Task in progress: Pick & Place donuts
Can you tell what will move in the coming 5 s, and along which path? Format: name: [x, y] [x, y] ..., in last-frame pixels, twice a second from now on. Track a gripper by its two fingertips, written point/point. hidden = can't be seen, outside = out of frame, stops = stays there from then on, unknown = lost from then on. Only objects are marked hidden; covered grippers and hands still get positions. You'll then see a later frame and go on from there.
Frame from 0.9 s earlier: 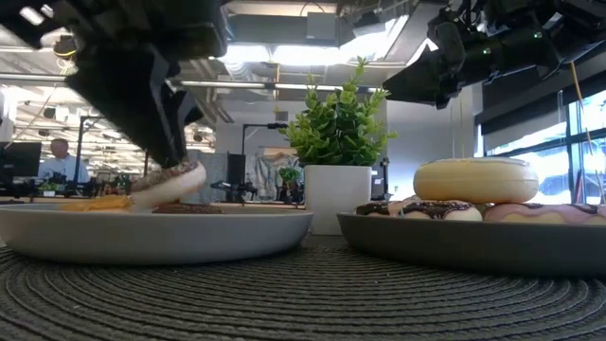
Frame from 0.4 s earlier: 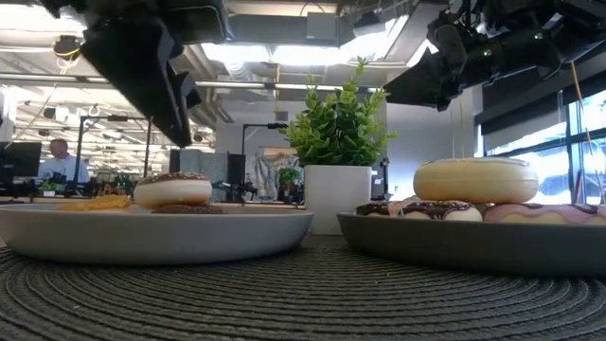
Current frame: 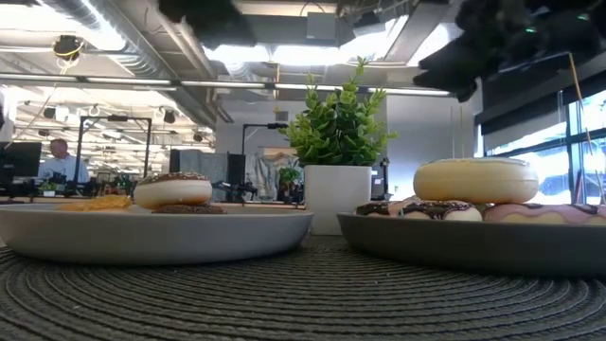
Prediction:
robot's left gripper: [254, 44]/[248, 33] [229, 80]/[226, 72] [186, 88]/[182, 80] [172, 92]/[169, 85] [170, 100]/[168, 93] stops
robot's right gripper: [415, 67]/[410, 81] [472, 73]/[459, 91] [476, 92]/[466, 106] [482, 77]/[469, 91] [479, 79]/[468, 92] [475, 81]/[466, 93] stops

